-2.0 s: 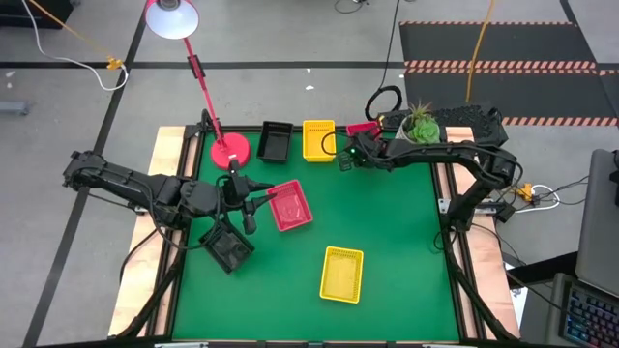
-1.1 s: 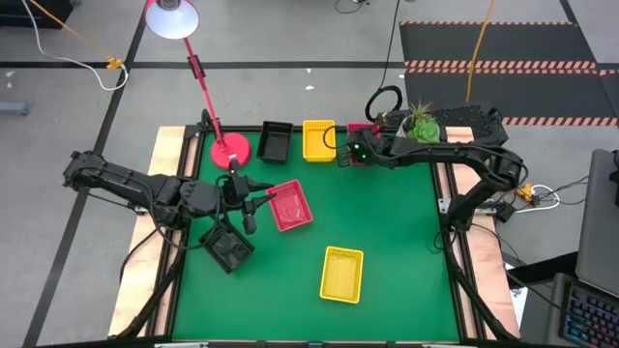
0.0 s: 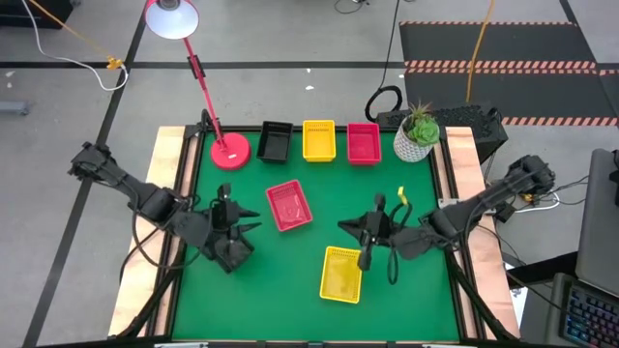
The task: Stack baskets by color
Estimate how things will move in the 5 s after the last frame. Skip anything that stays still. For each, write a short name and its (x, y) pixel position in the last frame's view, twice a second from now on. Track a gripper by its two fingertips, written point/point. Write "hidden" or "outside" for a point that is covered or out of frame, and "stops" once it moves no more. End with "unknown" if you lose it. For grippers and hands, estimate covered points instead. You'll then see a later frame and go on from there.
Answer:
yellow plastic basket: (341, 275) (341, 275) (341, 275) (341, 275) (341, 275) (341, 275) (341, 275) (341, 275) (341, 272) (341, 267) (341, 261)
robot's left gripper: (261, 216)/(262, 224) (269, 235)/(269, 244) (263, 251)/(262, 261) (259, 256)/(258, 266) (272, 254)/(271, 264) stops
robot's right gripper: (339, 222)/(339, 221) (335, 243)/(335, 242) (337, 255)/(337, 254) (341, 249)/(341, 248) (348, 258)/(348, 257) (360, 257)/(361, 256) (358, 266)/(359, 265) (361, 263)/(369, 258) (358, 265)/(366, 261) (361, 263)/(362, 263) (358, 258)/(358, 258)

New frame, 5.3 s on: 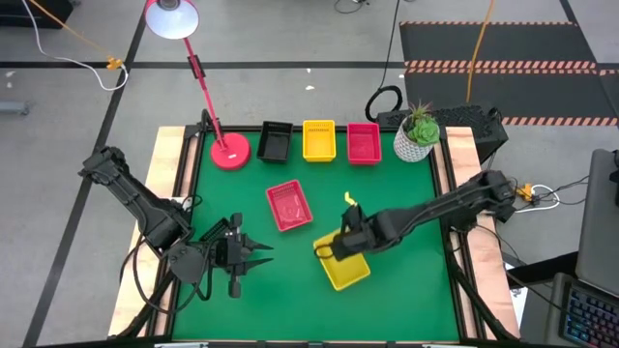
yellow plastic basket: (341, 258) (329, 223) (316, 189) (312, 153) (320, 116) (327, 106) (315, 127) (317, 129) (319, 132) stops
robot's left gripper: (274, 250)/(273, 260) (274, 250)/(273, 260) (274, 250)/(274, 260) (276, 245)/(276, 254) (279, 238)/(279, 248) stops
robot's right gripper: (351, 240)/(351, 239) (337, 198)/(337, 198) (323, 170)/(323, 170) (324, 137)/(325, 137) (334, 104)/(334, 104) (341, 94)/(341, 94) (327, 114)/(327, 114) (331, 116)/(331, 116) (331, 120)/(331, 120) stops

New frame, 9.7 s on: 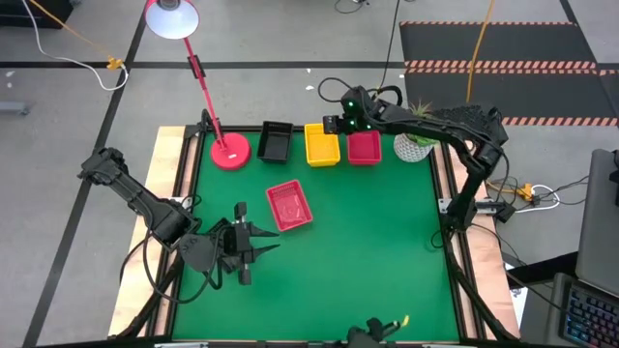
robot's left gripper: (279, 236)/(280, 245) (281, 226)/(283, 234) (282, 225)/(283, 234) (277, 234)/(277, 243) (257, 227)/(257, 237) (223, 232)/(222, 240) (211, 245)/(208, 253) (207, 252)/(201, 259) (210, 252)/(205, 258) (218, 257)/(213, 263) (217, 256)/(212, 262)
robot's right gripper: (326, 127)/(331, 126) (332, 165)/(337, 161) (339, 215)/(341, 208) (350, 244)/(349, 240) stops

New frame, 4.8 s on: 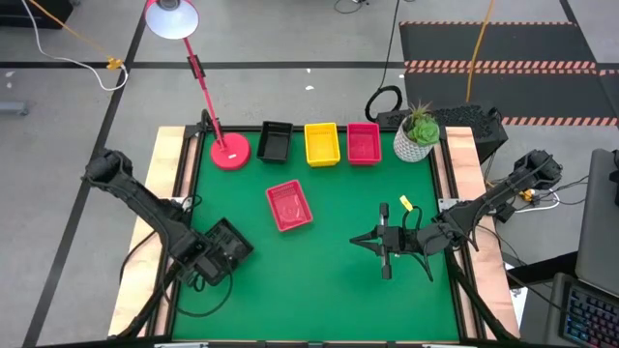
black plastic basket: (226, 246) (226, 246) (226, 246) (227, 245) (229, 244) (237, 242) (253, 217) (264, 164) (271, 135) (272, 133) (274, 130)
robot's left gripper: (216, 258)/(211, 263) (219, 258)/(215, 263) (220, 259)/(216, 264) (220, 259)/(217, 263) (223, 263)/(222, 265) (233, 259)/(233, 259) (251, 231)/(251, 231) (265, 179)/(265, 180) (278, 147)/(278, 147) (290, 123)/(291, 123) (284, 122)/(285, 122)

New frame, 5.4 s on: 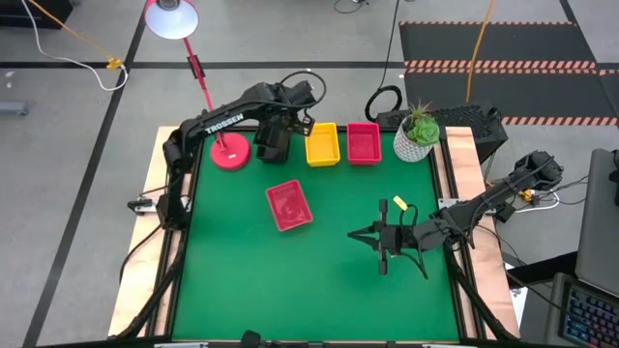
black plastic basket: (275, 129) (275, 133) (275, 134) (273, 137) stops
robot's left gripper: (287, 122)/(288, 122) (289, 127)/(289, 127) (288, 128)/(288, 128) (285, 128)/(286, 129) (283, 131)/(286, 132) (285, 130)/(286, 130) (270, 134)/(270, 134) (251, 144)/(251, 144) (248, 153)/(249, 153) (257, 156)/(257, 156) (246, 166)/(246, 166)
robot's right gripper: (348, 234)/(348, 233) (348, 234)/(348, 233) (348, 234)/(348, 233) (348, 234)/(348, 233) (348, 234)/(348, 233) (348, 234)/(348, 234) (348, 234)/(348, 234) (349, 235)/(349, 235) (348, 235)/(348, 234) (347, 230)/(347, 230) (344, 218)/(345, 218)

